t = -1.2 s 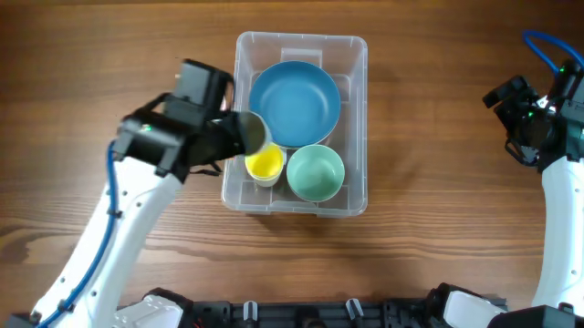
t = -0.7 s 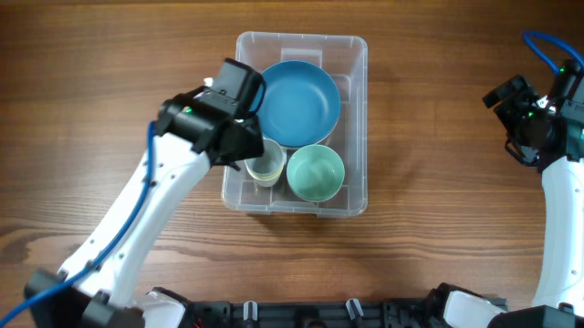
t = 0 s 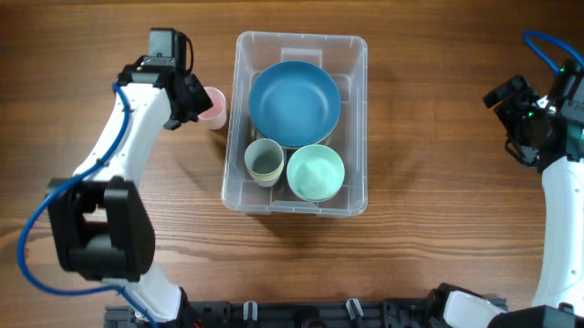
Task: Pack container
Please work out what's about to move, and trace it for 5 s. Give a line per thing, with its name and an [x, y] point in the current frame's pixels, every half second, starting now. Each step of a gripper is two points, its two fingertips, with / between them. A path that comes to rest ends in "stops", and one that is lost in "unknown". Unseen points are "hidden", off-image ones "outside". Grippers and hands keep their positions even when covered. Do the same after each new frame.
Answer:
pink cup: [212, 108] [210, 104] [221, 113] [262, 152] stops
left gripper: [209, 106]/[196, 111] [205, 106]/[194, 111] [215, 118]/[204, 120] [256, 132]/[234, 126] [240, 101]/[192, 86] [194, 117]/[133, 103] [158, 136]/[94, 138] [172, 168]/[117, 182] [177, 183]/[127, 197] stops
right gripper: [485, 100]/[520, 78] [485, 100]/[520, 78] [485, 100]/[520, 78] [485, 100]/[520, 78] [485, 100]/[520, 78] [485, 100]/[520, 78] [485, 100]/[520, 78] [485, 100]/[520, 78] [485, 100]/[520, 78] [485, 100]/[520, 78] [470, 123]/[518, 109]

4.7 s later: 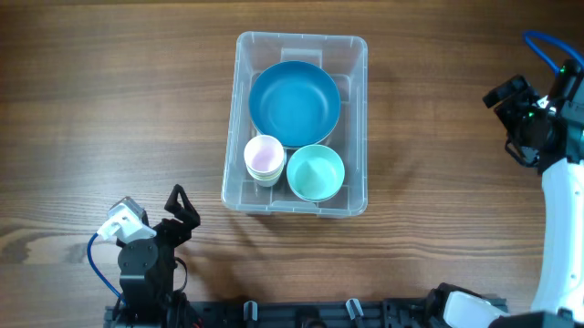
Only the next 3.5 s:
right gripper: [485, 100]/[520, 78] [456, 142]/[517, 136] [415, 177]/[469, 171] [398, 188]/[449, 176] stops

